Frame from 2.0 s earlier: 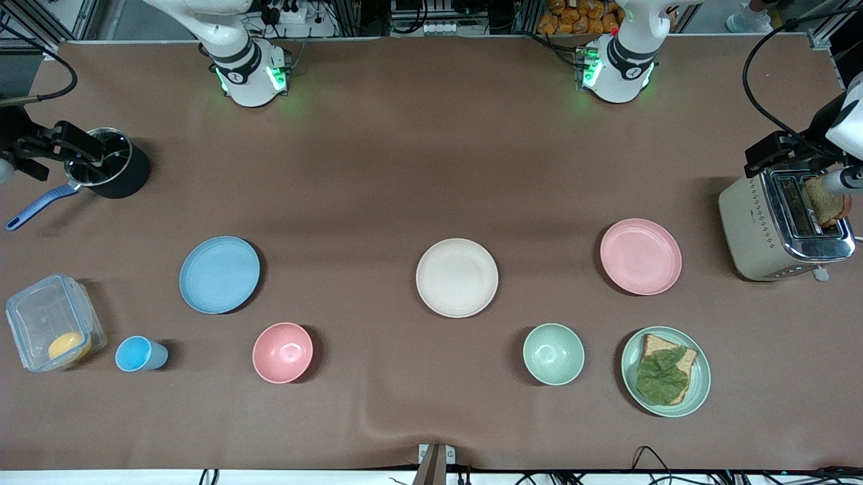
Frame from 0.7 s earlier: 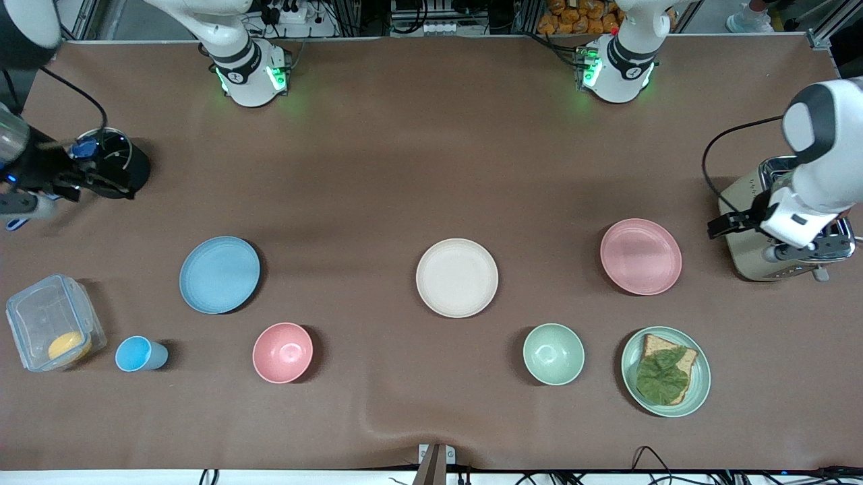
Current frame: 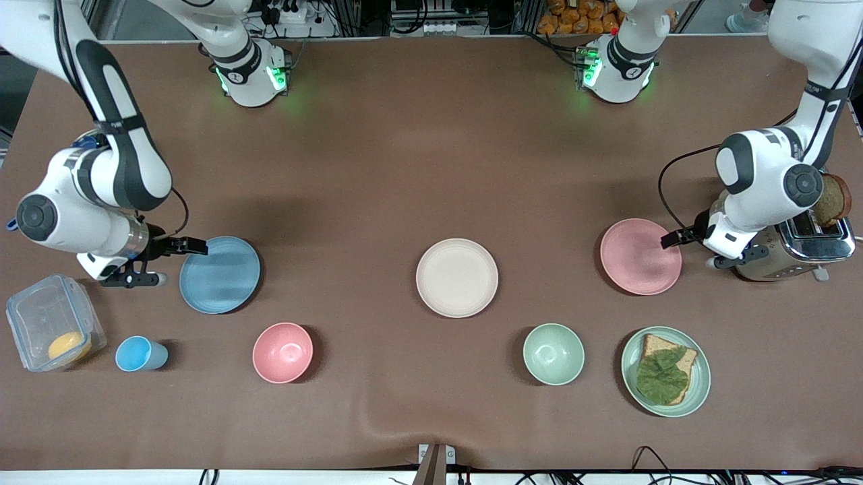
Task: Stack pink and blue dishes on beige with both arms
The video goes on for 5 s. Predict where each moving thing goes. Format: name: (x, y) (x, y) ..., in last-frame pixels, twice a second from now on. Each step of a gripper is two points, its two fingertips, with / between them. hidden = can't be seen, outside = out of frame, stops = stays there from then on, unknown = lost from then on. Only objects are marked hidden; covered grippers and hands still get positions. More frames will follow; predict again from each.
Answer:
pink plate: (641, 256) (641, 256) (642, 258) (612, 270) (558, 267) (495, 259) (464, 263) (461, 265) (460, 267) (459, 273) (459, 275)
robot's left gripper: (664, 246)/(695, 238) (663, 253)/(689, 245) (672, 252)/(678, 251) (661, 263)/(663, 263) (598, 258)/(600, 258) (532, 248)/(534, 248) (499, 252)/(501, 252) (496, 255)/(498, 255) (496, 257)/(497, 256) (495, 263)/(497, 262) (489, 266)/(499, 264)
robot's right gripper: (170, 252)/(204, 251) (179, 261)/(212, 259) (187, 265)/(219, 263) (185, 257)/(218, 254) (175, 259)/(209, 256) (176, 259)/(209, 256) (172, 262)/(204, 261) (174, 266)/(205, 264) (192, 267)/(206, 266) (199, 267)/(199, 267) (187, 262)/(187, 262)

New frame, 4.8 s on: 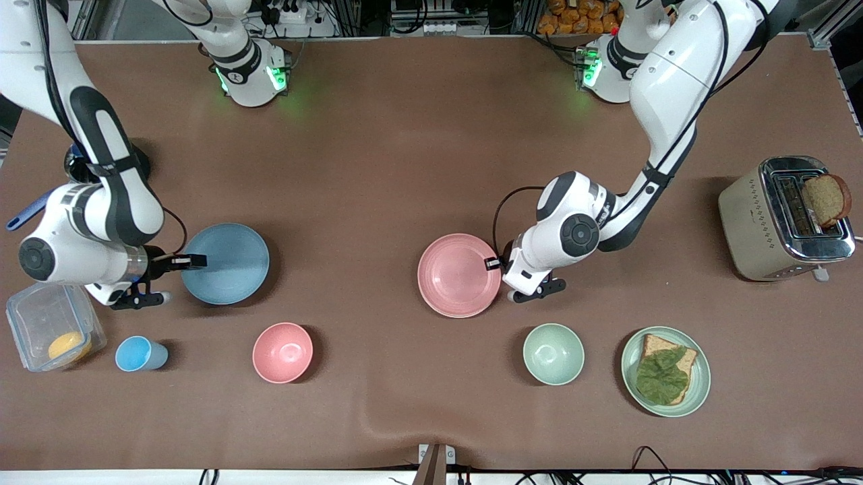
blue plate: (225, 264) (235, 260) (298, 260) (390, 258) (432, 261) (444, 267) (457, 274) stops
robot's left gripper: (494, 264)/(496, 264) (492, 282)/(514, 277) (601, 294)/(641, 281) (686, 239)/(739, 224) (736, 210)/(796, 200) (741, 181)/(803, 171) (723, 171)/(784, 164) (718, 169)/(779, 161) stops
robot's right gripper: (193, 265)/(193, 265) (194, 262)/(194, 262) (257, 260)/(257, 260) (358, 254)/(358, 254) (408, 252)/(408, 252) (419, 258)/(419, 258) (419, 261)/(432, 260) (386, 278)/(422, 276) (249, 279)/(290, 271) (127, 232)/(172, 221) (56, 206)/(109, 195)

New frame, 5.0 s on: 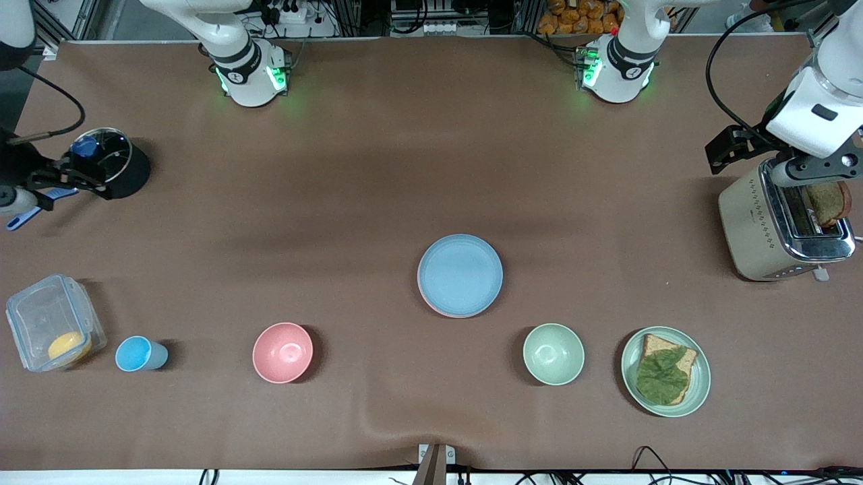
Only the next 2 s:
robot's right gripper: (54, 205)/(108, 195) (37, 195)/(91, 186) (40, 194)/(95, 184) stops

